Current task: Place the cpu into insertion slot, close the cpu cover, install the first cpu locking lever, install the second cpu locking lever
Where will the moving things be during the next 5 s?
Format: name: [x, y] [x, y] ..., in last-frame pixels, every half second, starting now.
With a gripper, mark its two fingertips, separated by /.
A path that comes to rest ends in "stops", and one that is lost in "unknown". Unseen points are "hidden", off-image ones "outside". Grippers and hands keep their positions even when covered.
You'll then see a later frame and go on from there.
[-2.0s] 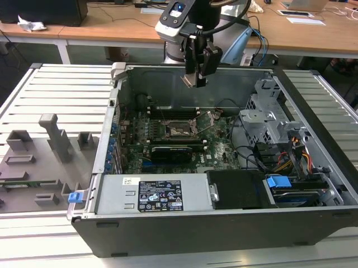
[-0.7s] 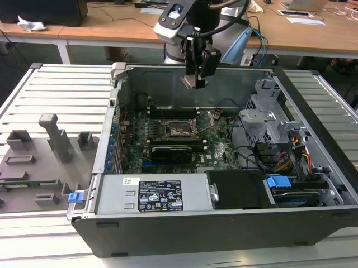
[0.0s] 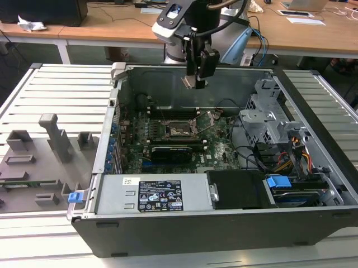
silver CPU chip: [195, 82] [195, 83] [195, 84] [193, 85] [193, 87] [192, 89] [192, 91] [192, 92] stops
gripper: [199, 90]/[192, 78] [198, 91]/[193, 80] [197, 92]/[193, 81] [195, 94]/[191, 82] [194, 95]/[191, 84] [194, 98]/[191, 86] [194, 99]/[190, 87] [194, 100]/[190, 88] stops

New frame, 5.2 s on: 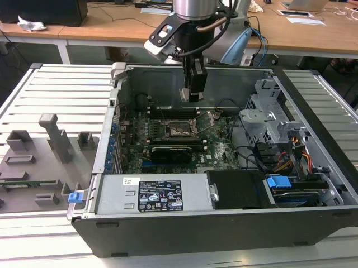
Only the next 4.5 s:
silver CPU chip: [191, 95] [191, 96] [191, 97] [190, 99] [190, 100] [190, 101] [189, 102] stops
gripper: [193, 103]/[190, 91] [193, 104]/[190, 92] [193, 105]/[189, 94] [192, 107]/[189, 95] [192, 108]/[188, 97] [191, 110]/[188, 98] [191, 111]/[188, 99] stops

